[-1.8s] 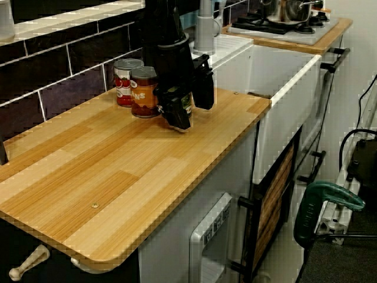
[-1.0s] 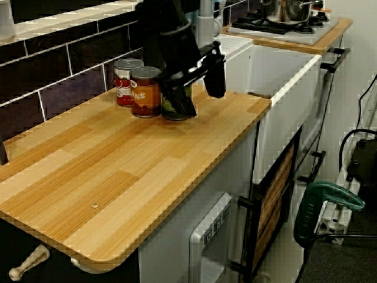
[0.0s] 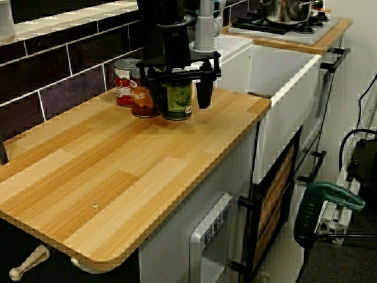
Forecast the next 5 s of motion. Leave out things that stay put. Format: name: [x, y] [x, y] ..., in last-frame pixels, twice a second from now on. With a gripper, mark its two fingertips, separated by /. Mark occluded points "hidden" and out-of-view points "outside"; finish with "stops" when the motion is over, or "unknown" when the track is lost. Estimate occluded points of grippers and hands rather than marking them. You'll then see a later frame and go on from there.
green peas can: [177, 95] [177, 95] [177, 94] [178, 93] [179, 92] [182, 87] [184, 82] stops
black robot gripper: [163, 113]/[204, 108] [155, 112]/[193, 102] [154, 110]/[190, 96] [165, 105]/[198, 89] [176, 100]/[207, 82] [188, 95]/[217, 75] [200, 90]/[228, 68] [199, 91]/[226, 69] [190, 96]/[216, 75] [169, 102]/[191, 81] [148, 108]/[167, 87]

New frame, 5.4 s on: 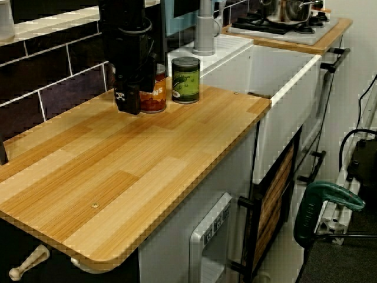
orange beans can: [151, 88] [152, 88] [152, 87] [153, 87] [162, 84] [173, 81] [180, 78] [180, 78] [180, 78] [180, 78] [187, 75]
green peas can: [186, 80] [186, 80] [186, 80] [186, 80] [192, 78] [199, 75] [204, 74] [204, 74] [204, 74] [204, 74] hidden
black robot gripper: [131, 113]/[147, 91] [126, 113]/[146, 92] [122, 113]/[144, 93] [118, 113]/[143, 94] [141, 111]/[164, 91] [171, 109]/[192, 86] [183, 103]/[203, 80] [169, 96]/[194, 74] [167, 97]/[195, 78] [165, 99]/[196, 81] [179, 95]/[209, 78]

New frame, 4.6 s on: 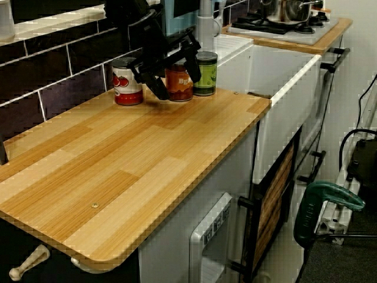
orange beans can: [180, 78] [189, 74] [198, 70] hidden hidden hidden hidden hidden hidden hidden hidden
black robot gripper: [165, 99]/[196, 81] [183, 94]/[212, 77] [201, 89]/[229, 74] [210, 90]/[236, 74] [212, 94]/[237, 77] [205, 98]/[227, 79] [193, 101]/[209, 81] [194, 106]/[208, 86] [196, 111]/[207, 91] [198, 116]/[206, 96] [197, 118]/[209, 99]

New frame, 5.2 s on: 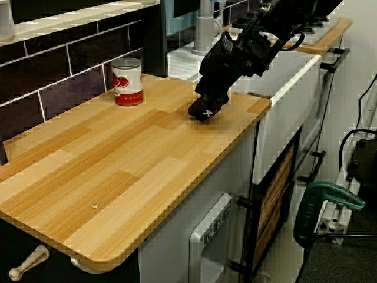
black robot gripper: [196, 118]/[211, 100] [191, 114]/[206, 97] [186, 110]/[201, 93] [177, 105]/[195, 89] [167, 98]/[187, 84] [162, 96]/[184, 83] [160, 97]/[182, 84] [161, 96]/[183, 83] [163, 92]/[186, 80] [171, 87]/[194, 78] [175, 89]/[195, 78]

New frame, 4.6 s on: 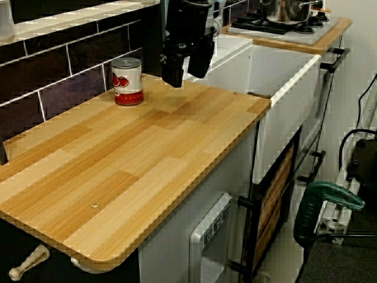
black robot gripper: [173, 86]/[197, 77] [176, 90]/[195, 78] [179, 93]/[193, 78] [175, 96]/[189, 79] [168, 97]/[184, 81] [161, 96]/[177, 81] [151, 88]/[168, 74] [139, 91]/[157, 77] [132, 91]/[150, 77] [127, 91]/[145, 77] [123, 91]/[141, 78]

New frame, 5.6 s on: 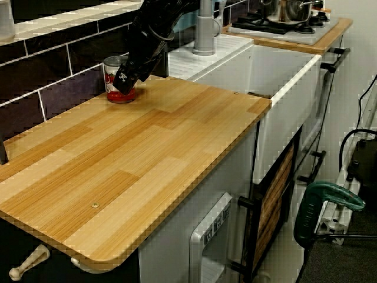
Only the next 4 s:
red and white tomato can: [120, 80] [115, 79] [111, 79] [110, 79] [108, 79] [107, 79] stops
black robot gripper: [121, 92]/[138, 78] [116, 92]/[134, 78] [112, 93]/[130, 78] [110, 92]/[127, 78] [107, 91]/[125, 77] [106, 91]/[124, 78] [107, 92]/[124, 78] [109, 92]/[125, 79] [118, 93]/[134, 79]

